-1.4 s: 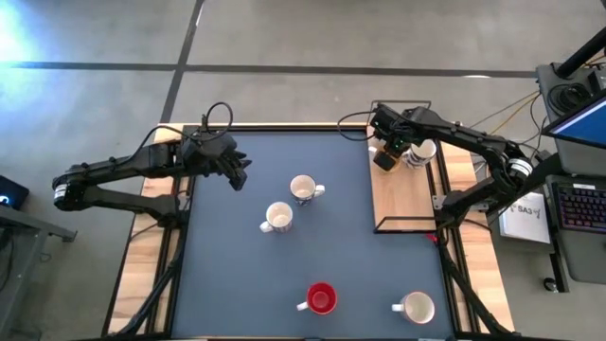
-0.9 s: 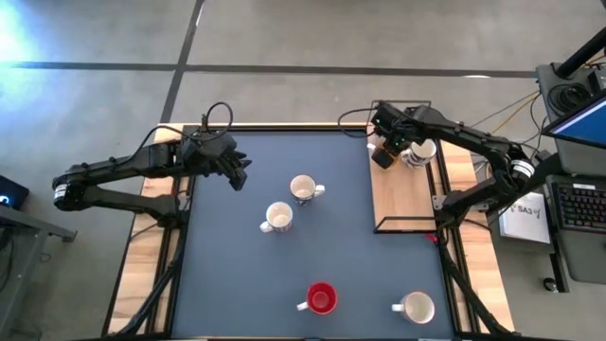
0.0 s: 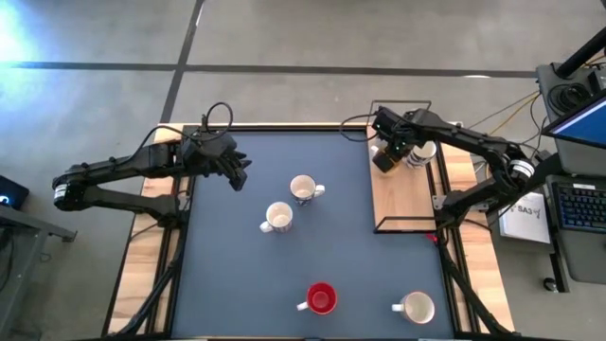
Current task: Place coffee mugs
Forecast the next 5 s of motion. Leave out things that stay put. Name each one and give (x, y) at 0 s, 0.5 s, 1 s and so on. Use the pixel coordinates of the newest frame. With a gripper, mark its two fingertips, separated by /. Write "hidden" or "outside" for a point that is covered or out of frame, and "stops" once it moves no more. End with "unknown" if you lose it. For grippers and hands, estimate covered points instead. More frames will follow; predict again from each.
robot's right gripper: (393, 154)/(394, 153) (390, 152)/(392, 151) (390, 150)/(391, 149) (388, 147)/(393, 145) (376, 159)/(381, 157) (375, 163)/(380, 160) (376, 167)/(378, 165) (379, 163)/(380, 162) (380, 161)/(380, 160) (381, 159)/(382, 158) (381, 157)/(382, 155)

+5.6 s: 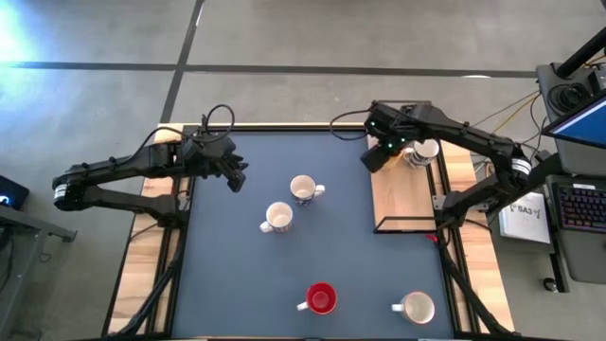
pale pink mug: (416, 307) (416, 307) (416, 307) (416, 307) (416, 307) (415, 307) (411, 300) (389, 268) (368, 235) (371, 207) hidden
robot's right gripper: (377, 157)/(381, 154) (366, 200)/(370, 197) (385, 254)/(388, 251) (413, 286)/(416, 278) (423, 296)/(423, 287) (416, 302)/(415, 293) (415, 296)/(415, 295) (385, 282)/(385, 281) (362, 239)/(362, 239) (384, 199)/(385, 199) (392, 184)/(393, 184)

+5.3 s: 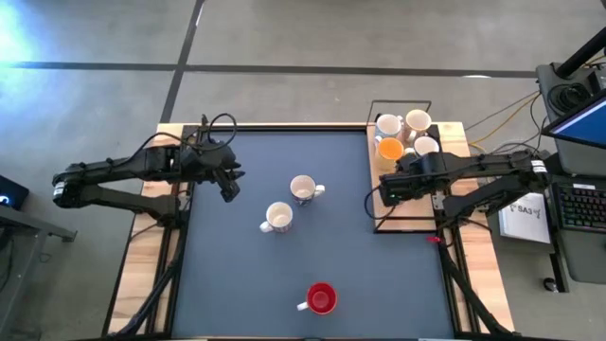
pale pink mug: hidden (406, 190) (407, 197) (410, 194) (412, 192) (413, 191) (414, 190) (414, 187) (415, 185) (418, 183) (419, 178)
robot's right gripper: (406, 190)/(406, 190) (420, 197)/(420, 197) (423, 198)/(424, 198) (420, 195)/(425, 196) (400, 195)/(405, 194) (397, 197)/(402, 196) (400, 198)/(402, 198) (403, 187)/(403, 187) (405, 180)/(405, 180) (408, 180)/(408, 180) (410, 174)/(410, 174)

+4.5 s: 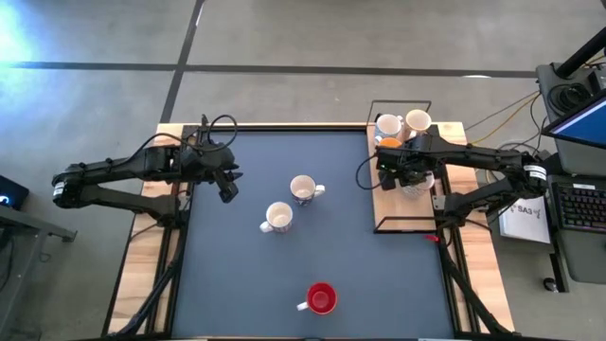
robot's right gripper: (408, 180)/(408, 180) (410, 174)/(410, 174) (408, 174)/(408, 174) (409, 175)/(410, 175) (411, 176)/(414, 175) (401, 173)/(406, 172) (342, 196)/(346, 194) (327, 248)/(329, 244) (332, 279)/(332, 274) (325, 282)/(325, 277) (323, 285)/(324, 280)

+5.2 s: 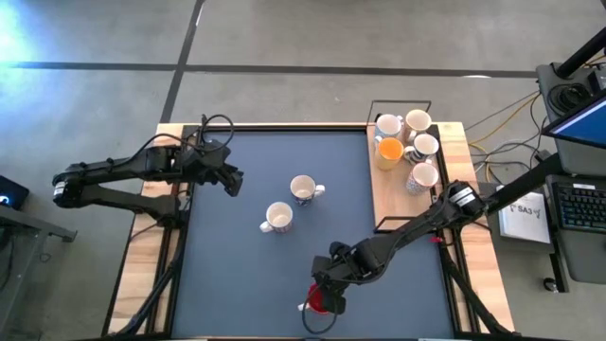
white mug with red interior: (320, 298) (324, 302) (321, 277) (339, 245) (357, 214) (376, 197) (396, 203) (409, 207) (414, 209) stops
robot's right gripper: (323, 284)/(324, 280) (326, 285)/(326, 285) (326, 262)/(326, 262) (341, 213)/(341, 213) (360, 182)/(360, 182) (386, 186)/(386, 186) (409, 193)/(409, 193) (424, 197)/(424, 197) (426, 199)/(426, 199) stops

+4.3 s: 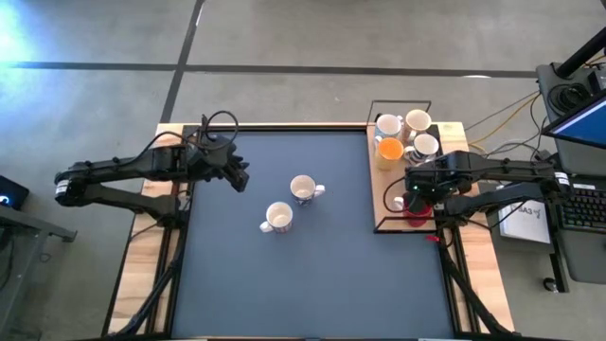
white mug with red interior: (415, 209) (416, 209) (417, 208) (418, 207) (421, 207) (423, 207) stops
robot's right gripper: (428, 201)/(428, 201) (428, 203)/(428, 202) (428, 199)/(428, 199) (426, 200)/(429, 198) (421, 196)/(426, 194) (413, 195)/(417, 194) (411, 201)/(416, 201) (413, 205)/(417, 204) stops

